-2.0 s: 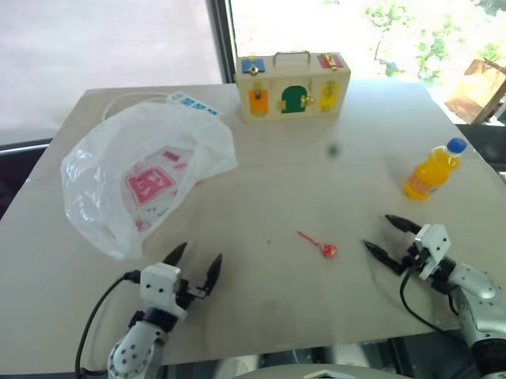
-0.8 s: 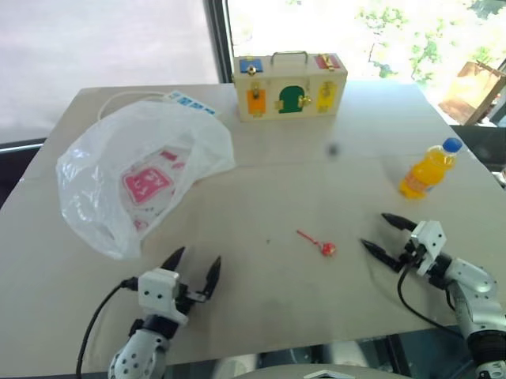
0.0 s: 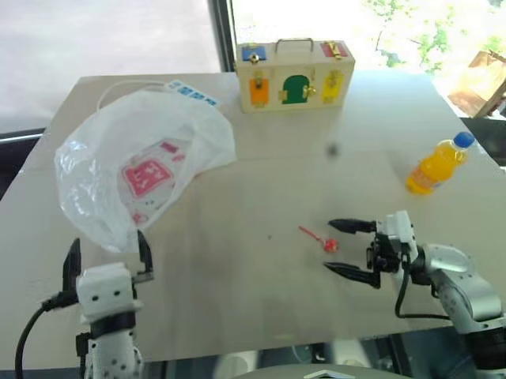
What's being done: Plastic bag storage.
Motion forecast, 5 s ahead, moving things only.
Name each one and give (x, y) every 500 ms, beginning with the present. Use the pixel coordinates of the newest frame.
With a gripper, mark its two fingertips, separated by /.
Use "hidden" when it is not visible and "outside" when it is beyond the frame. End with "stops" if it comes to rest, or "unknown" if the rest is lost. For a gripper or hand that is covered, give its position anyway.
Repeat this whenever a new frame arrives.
white plastic bag with red print: (139, 164) (140, 164) (141, 163) (141, 163) (155, 162) (159, 171) (167, 180) (188, 175) (208, 169) (216, 167) (207, 165)
red lollipop: (322, 241) (322, 241) (322, 238) (320, 233) (293, 196) (235, 185) hidden hidden hidden hidden hidden
orange drink bottle with blue cap: (437, 165) (437, 165) (436, 164) (432, 163) (428, 161) (422, 158) (417, 155) (420, 155) (423, 155) (424, 156) (412, 153)
left gripper: (77, 238)/(138, 230) (98, 240)/(124, 234) (112, 237)/(124, 236) (122, 236)/(133, 234) (185, 226)/(194, 223) (216, 230)/(223, 228) (225, 241)/(231, 239) (240, 240)/(246, 240) (256, 240)/(261, 241) (217, 228)/(222, 226) (166, 218)/(171, 215)
right gripper: (323, 264)/(328, 223) (320, 260)/(324, 218) (321, 255)/(326, 222) (320, 246)/(324, 227) (295, 208)/(300, 195) (230, 194)/(237, 177) (215, 192)/(230, 161) (273, 193)/(293, 166) (331, 195)/(357, 172) (379, 189)/(414, 177) (398, 176)/(438, 173)

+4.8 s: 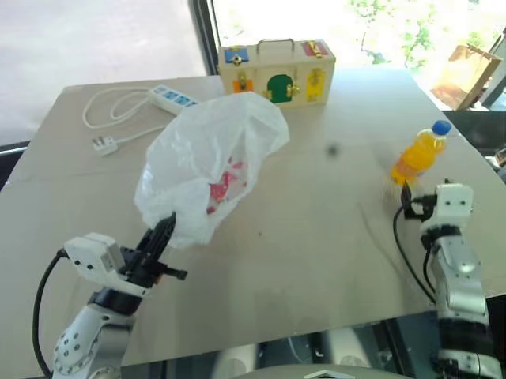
white plastic bag with red print: (208, 164) (206, 167) (205, 170) (206, 169) (205, 171) (204, 172) (203, 172) (203, 173) (202, 172) (204, 173) (206, 171)
orange drink bottle with blue cap: (419, 155) (402, 151) (385, 148) (377, 142) (370, 138) (364, 137) (339, 137) (313, 136) (281, 151) (245, 158) (219, 164)
left gripper: (171, 215)/(176, 212) (160, 223)/(165, 221) (149, 231)/(155, 230) (150, 230)/(157, 229) (155, 230)/(161, 229) (160, 230)/(167, 229) (163, 230)/(169, 229) (165, 229)/(172, 228) (178, 221)/(185, 220) (199, 222)/(205, 219) (210, 223)/(215, 220)
right gripper: (406, 181)/(447, 178) (386, 168)/(424, 164) (367, 156)/(401, 149) (366, 148)/(393, 141) (363, 138)/(387, 133) (350, 135)/(378, 130) (332, 149)/(356, 138) (313, 162)/(334, 146) (288, 180)/(305, 155) (252, 179)/(267, 153) (237, 186)/(251, 156)

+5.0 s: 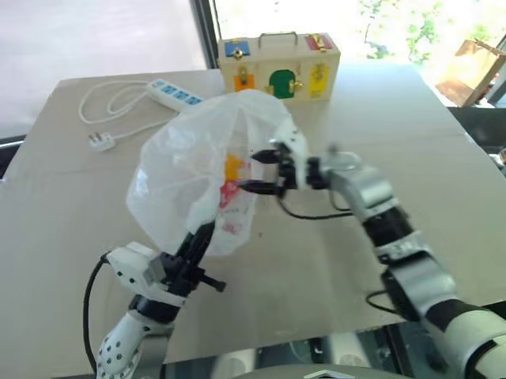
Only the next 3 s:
white plastic bag with red print: (206, 171) (198, 171) (199, 174) (224, 155) (253, 94) (262, 71) (264, 73)
orange drink bottle with blue cap: (219, 164) (213, 156) (217, 158) (227, 156) (279, 142) (294, 140) (290, 143)
left gripper: (210, 223)/(215, 220) (201, 220)/(206, 216) (198, 220)/(203, 217) (172, 136)/(178, 133) (141, 39)/(149, 38) (130, 9)/(146, 7) (138, 94)/(166, 95)
right gripper: (237, 186)/(251, 156) (268, 144)/(289, 123) (266, 122)/(278, 115) (297, 113)/(301, 110) (345, 32)/(350, 31) (367, 0)/(377, 0) (364, 91)/(375, 83)

